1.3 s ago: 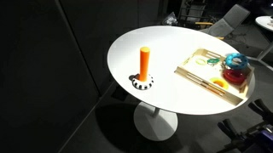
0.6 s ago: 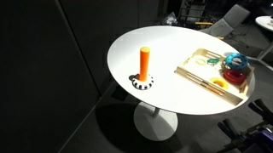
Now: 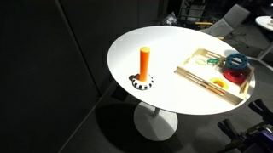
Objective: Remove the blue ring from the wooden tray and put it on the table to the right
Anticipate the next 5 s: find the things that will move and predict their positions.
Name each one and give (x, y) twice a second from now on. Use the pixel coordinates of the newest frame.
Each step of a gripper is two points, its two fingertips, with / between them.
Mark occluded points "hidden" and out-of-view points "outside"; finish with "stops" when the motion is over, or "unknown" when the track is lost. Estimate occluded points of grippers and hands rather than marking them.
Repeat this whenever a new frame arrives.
blue ring: (236, 61) (236, 61) (236, 61) (236, 61) (236, 61) (236, 61) (236, 61) (236, 61) (235, 57) (240, 51) (243, 51)
gripper: outside outside/(269, 38) outside/(268, 39) outside/(263, 42) (265, 46)/(254, 47) (256, 52)/(245, 54) (251, 55)/(240, 57) (243, 58)/(237, 60) (240, 56)/(237, 57) (245, 50)/(242, 50) (253, 46)/(248, 47)

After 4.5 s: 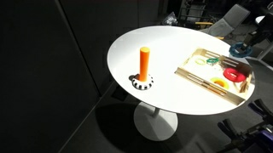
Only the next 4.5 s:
blue ring: (240, 50) (243, 52) (245, 54) (244, 59) (243, 62) stops
gripper: (246, 49)/(242, 50) (253, 47)/(249, 47) (251, 53)/(247, 53) (250, 59)/(246, 60) (255, 61)/(247, 61) (262, 57)/(249, 59) (267, 46)/(254, 48) outside/(266, 35) outside outside

